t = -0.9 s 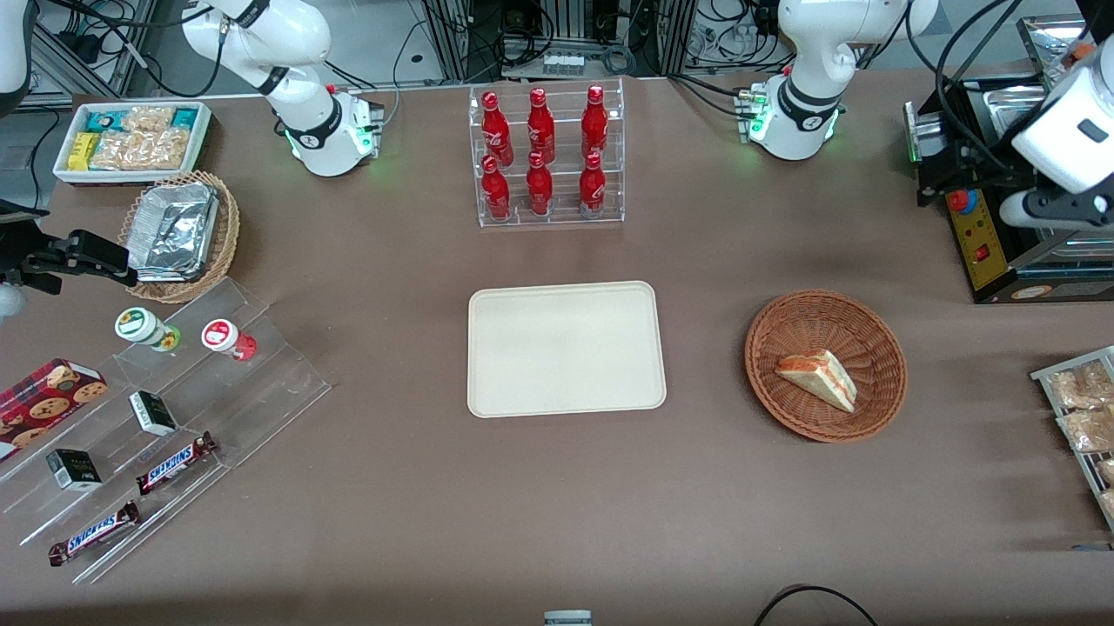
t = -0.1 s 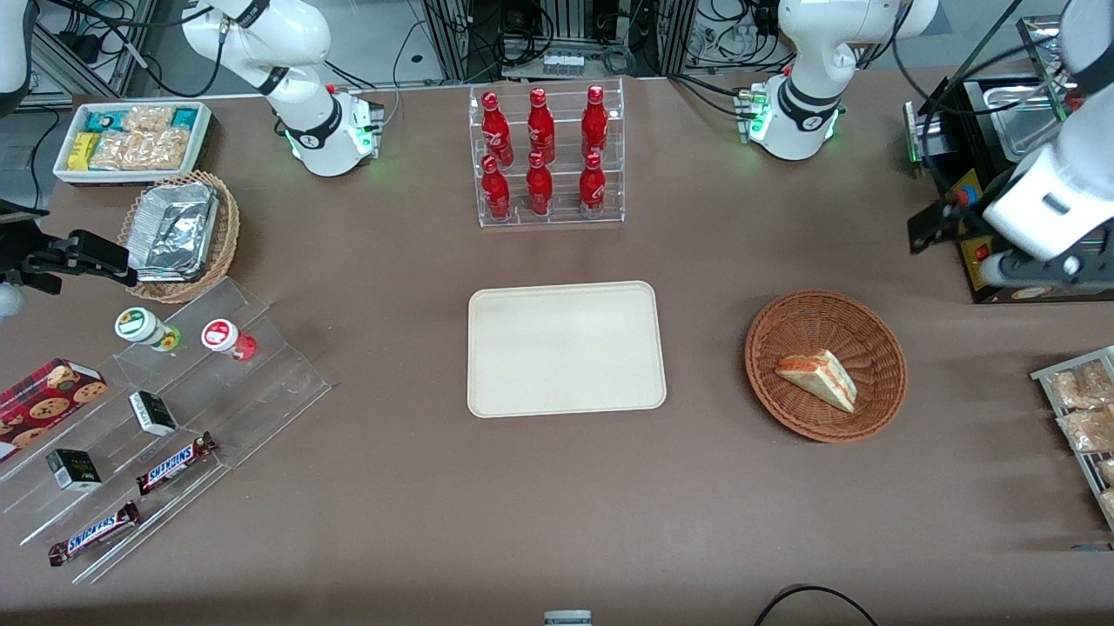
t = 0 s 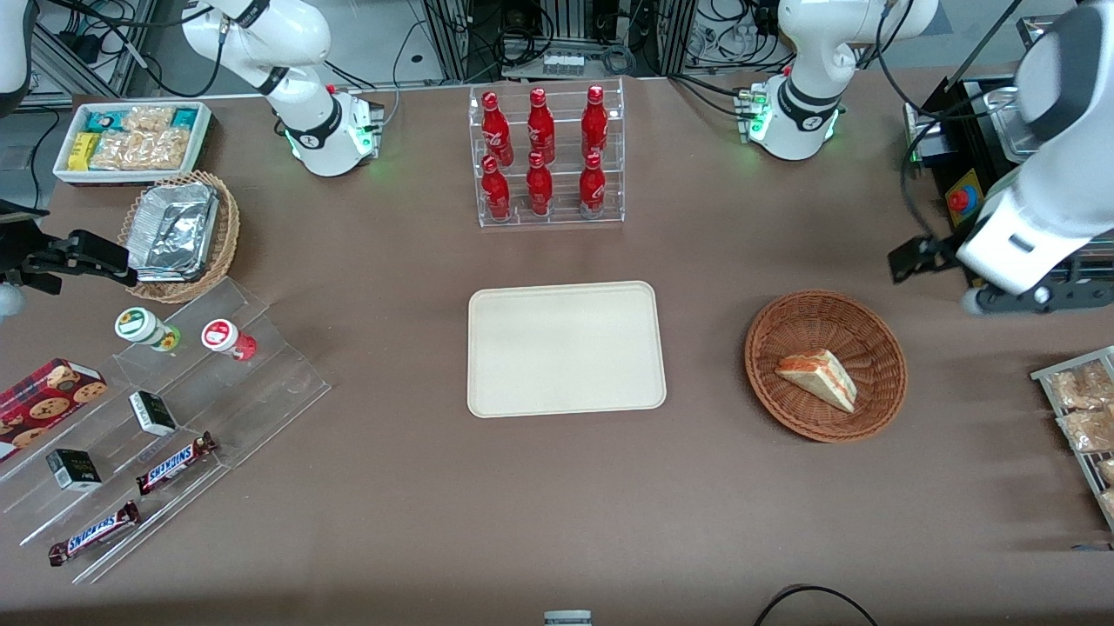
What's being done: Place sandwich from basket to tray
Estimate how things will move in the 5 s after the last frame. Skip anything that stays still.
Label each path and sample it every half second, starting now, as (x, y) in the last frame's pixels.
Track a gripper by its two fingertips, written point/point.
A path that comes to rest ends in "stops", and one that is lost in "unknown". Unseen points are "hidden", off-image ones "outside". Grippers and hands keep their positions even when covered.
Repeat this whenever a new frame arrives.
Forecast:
triangular sandwich: (820, 377) (820, 377) (820, 377) (820, 377) (821, 377) (828, 368) (799, 347) (697, 334) (598, 335) (564, 340) (560, 341)
gripper: (898, 276)/(967, 272) (854, 338)/(899, 308) (821, 364)/(855, 330) (812, 376)/(845, 344) (812, 376)/(838, 350) (832, 371)/(841, 362) (825, 327)/(832, 322) (682, 298)/(690, 296) (590, 312)/(598, 311) (557, 318)/(564, 318) (549, 327)/(573, 328)

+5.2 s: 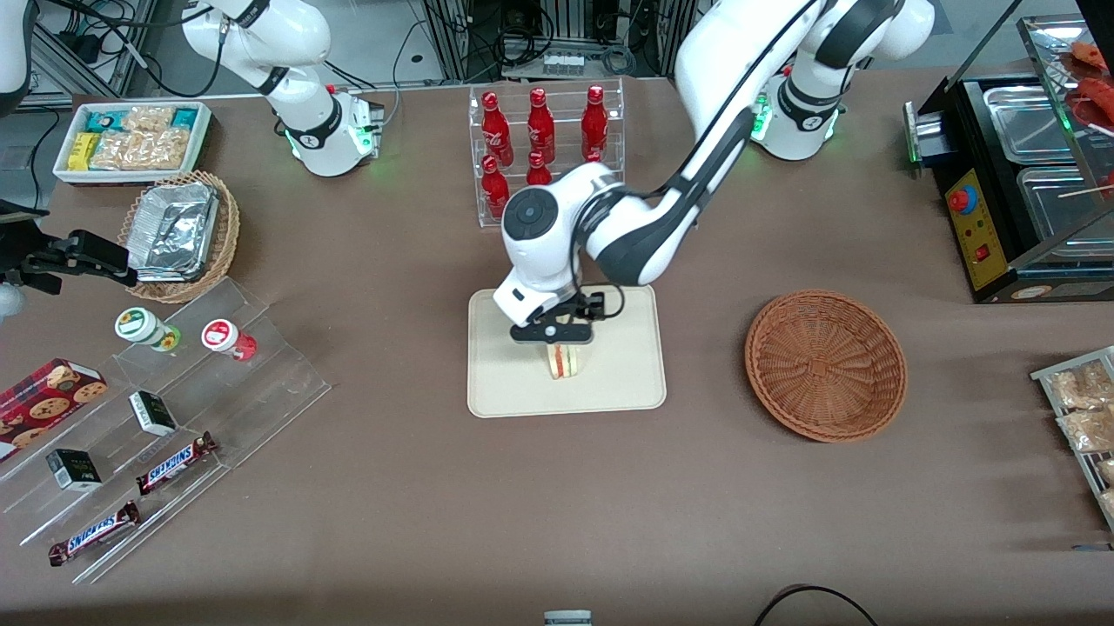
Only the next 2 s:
gripper: (548, 325)/(589, 324) (656, 308)/(716, 290) (826, 283)/(896, 264) (905, 236)/(980, 227) (914, 211)/(990, 206)

